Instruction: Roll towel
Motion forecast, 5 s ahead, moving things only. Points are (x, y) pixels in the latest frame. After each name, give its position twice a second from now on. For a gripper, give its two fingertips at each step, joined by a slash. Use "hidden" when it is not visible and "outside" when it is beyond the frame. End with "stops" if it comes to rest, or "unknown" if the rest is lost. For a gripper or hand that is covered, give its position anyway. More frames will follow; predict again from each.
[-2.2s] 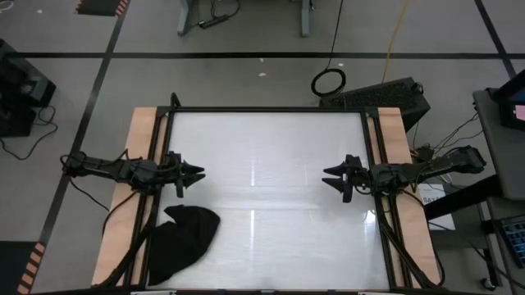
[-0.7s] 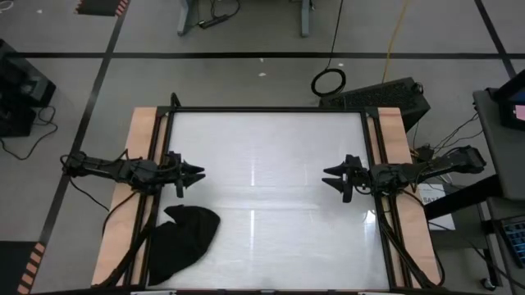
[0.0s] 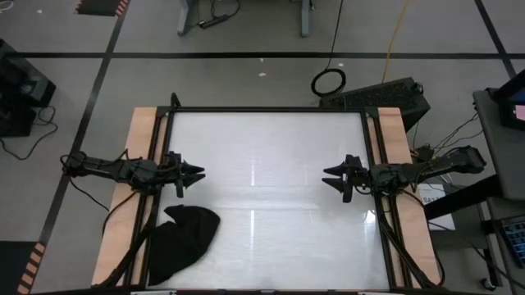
black towel: (180, 240) (180, 240) (180, 240) (180, 240) (180, 240) (180, 240) (180, 240) (180, 240) (180, 240) (181, 240) (191, 236)
robot's right gripper: (321, 179)/(323, 171) (321, 179)/(323, 171) (321, 179)/(323, 171) (331, 167)/(330, 157) (350, 157)/(348, 143) (299, 175)/(298, 160) (268, 199)/(266, 186) (244, 218)/(241, 205) (224, 229)/(220, 218) (217, 228)/(213, 218) (225, 218)/(225, 218)

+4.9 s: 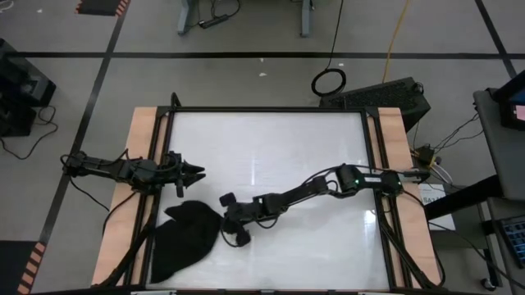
black towel: (184, 238) (222, 228) (260, 219) (266, 216) (261, 219) (259, 220) (259, 220) (259, 218) (257, 211) (259, 174) (260, 183)
robot's left gripper: (205, 169)/(206, 175) (205, 169)/(206, 175) (205, 169)/(206, 175) (204, 163)/(205, 168) (214, 177)/(213, 185) (225, 195)/(224, 203) (243, 212)/(241, 220) (249, 209)/(247, 219) (248, 210)/(248, 210) (228, 155)/(228, 156) (224, 197)/(224, 197)
robot's right gripper: (220, 222)/(220, 222) (244, 204)/(244, 204) (289, 197)/(289, 197) (287, 203)/(287, 203) (281, 208)/(281, 208) (278, 207)/(278, 207) (274, 206)/(274, 206) (273, 206)/(273, 206) (274, 207)/(274, 207) (280, 172)/(280, 172) (284, 209)/(285, 197)

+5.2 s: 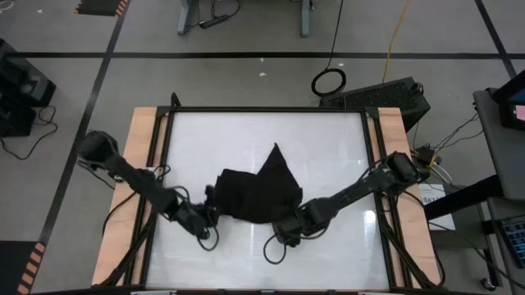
robot's left gripper: (228, 213)/(228, 213) (231, 228)/(231, 229) (228, 232)/(228, 233) (226, 232)/(226, 233) (226, 232)/(226, 232) (226, 231)/(226, 232) (227, 228)/(227, 228) (230, 182)/(230, 183) (227, 171)/(228, 173) (226, 187)/(227, 197) (249, 178)/(250, 188)
robot's right gripper: (281, 221)/(282, 205) (266, 208)/(268, 194) (254, 187)/(256, 177) (266, 160)/(269, 152) (272, 159)/(276, 153) (263, 159)/(266, 155) (263, 161)/(263, 161) (268, 141)/(268, 141) (288, 217)/(288, 217) (291, 247)/(291, 247) (292, 250)/(292, 250)

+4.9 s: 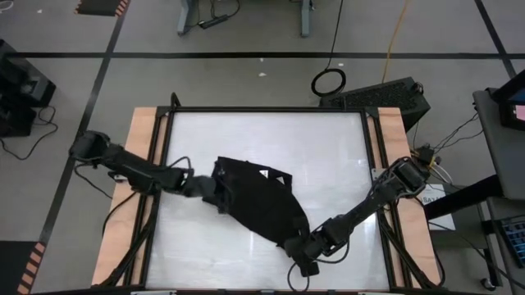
robot's left gripper: (245, 179)/(246, 190) (252, 164)/(254, 173) (248, 160)/(249, 168) (251, 166)/(251, 167) (252, 161)/(253, 169) (253, 167)/(253, 169) (252, 162)/(252, 163) (241, 165)/(241, 165) (237, 167)/(237, 167) (237, 167)/(237, 168) (233, 158)/(234, 164)
robot's right gripper: (292, 250)/(292, 250) (291, 249)/(291, 249) (291, 249)/(291, 249) (290, 248)/(290, 248) (291, 249)/(291, 249) (291, 249)/(291, 249) (295, 246)/(295, 246) (297, 240)/(298, 229) (291, 243)/(291, 232) (290, 234)/(290, 233) (288, 228)/(288, 228)

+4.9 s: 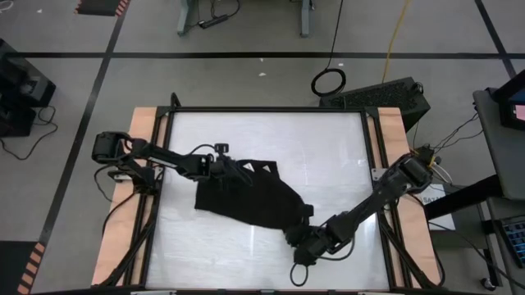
black towel: (251, 195) (250, 197) (249, 197) (250, 198) (250, 197) (249, 196) (249, 194) (250, 192) (250, 191) (249, 188) (249, 182)
robot's left gripper: (234, 161)/(234, 165) (246, 164)/(245, 176) (269, 176)/(266, 189) (276, 193)/(271, 203) (262, 184)/(260, 189) (253, 179)/(251, 184) (253, 168)/(251, 173) (249, 159)/(246, 164) (243, 157)/(241, 163) (239, 159)/(239, 159) (235, 148)/(235, 148)
robot's right gripper: (288, 230)/(288, 230) (292, 220)/(292, 220) (289, 221)/(289, 221) (289, 222)/(289, 222) (288, 223)/(288, 223) (288, 223)/(288, 223) (289, 223)/(289, 223) (289, 224)/(289, 224) (289, 224)/(289, 224) (290, 223)/(290, 223) (293, 215)/(293, 215)

